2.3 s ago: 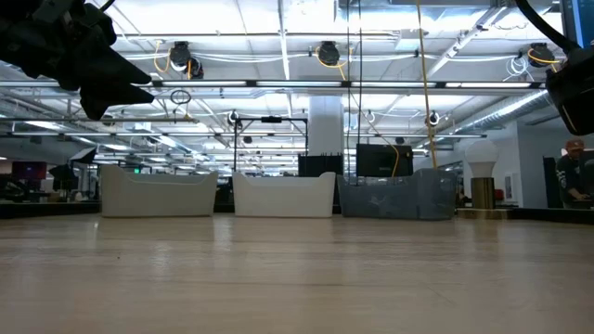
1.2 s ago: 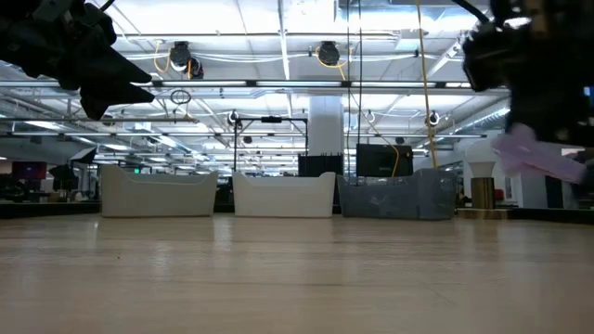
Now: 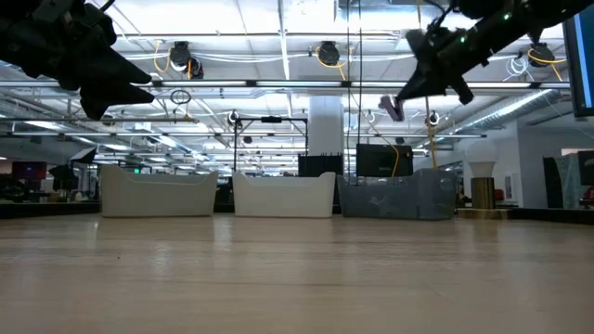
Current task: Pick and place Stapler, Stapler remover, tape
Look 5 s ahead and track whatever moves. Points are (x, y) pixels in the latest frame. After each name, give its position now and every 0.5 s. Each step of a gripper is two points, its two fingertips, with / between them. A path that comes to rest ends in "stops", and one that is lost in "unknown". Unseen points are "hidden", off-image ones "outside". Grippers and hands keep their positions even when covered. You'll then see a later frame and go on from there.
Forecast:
pink staple remover: (392, 108) (400, 165) (406, 173) (406, 189) (411, 194) (410, 198) (411, 202) stops
robot's left gripper: (155, 98)/(151, 82) (155, 97)/(151, 80) (155, 96)/(152, 79) (156, 95)/(152, 78) (156, 95)/(152, 78) (156, 95)/(152, 78) (156, 95)/(152, 78) (156, 95)/(152, 78) (156, 95)/(152, 77) (156, 93)/(153, 75) (156, 70)/(148, 52)
robot's right gripper: (399, 96)/(399, 96) (403, 153)/(403, 153) (408, 158)/(408, 158) (411, 180)/(411, 180) (408, 182)/(408, 182) (409, 182)/(409, 182) (416, 190)/(416, 190) (412, 190)/(413, 190) (393, 156)/(395, 157) (404, 84)/(404, 86) (433, 97)/(433, 99)

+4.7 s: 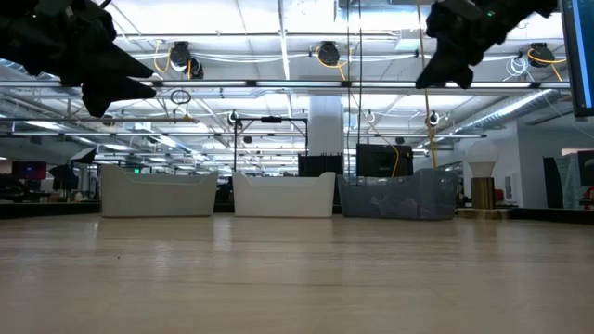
robot's left gripper: (156, 93)/(152, 75) (150, 60)/(142, 43) (138, 71)/(130, 55) (138, 75)/(130, 59) (143, 95)/(137, 82) (149, 95)/(143, 81) (148, 87)/(139, 71) stops
robot's right gripper: (416, 84)/(416, 86) (450, 86)/(450, 88) (480, 66)/(479, 68) (463, 103)/(463, 105) (465, 137)/(465, 139) (462, 135)/(462, 137) (457, 131)/(457, 133) (456, 114)/(455, 116) (451, 109)/(450, 110) stops

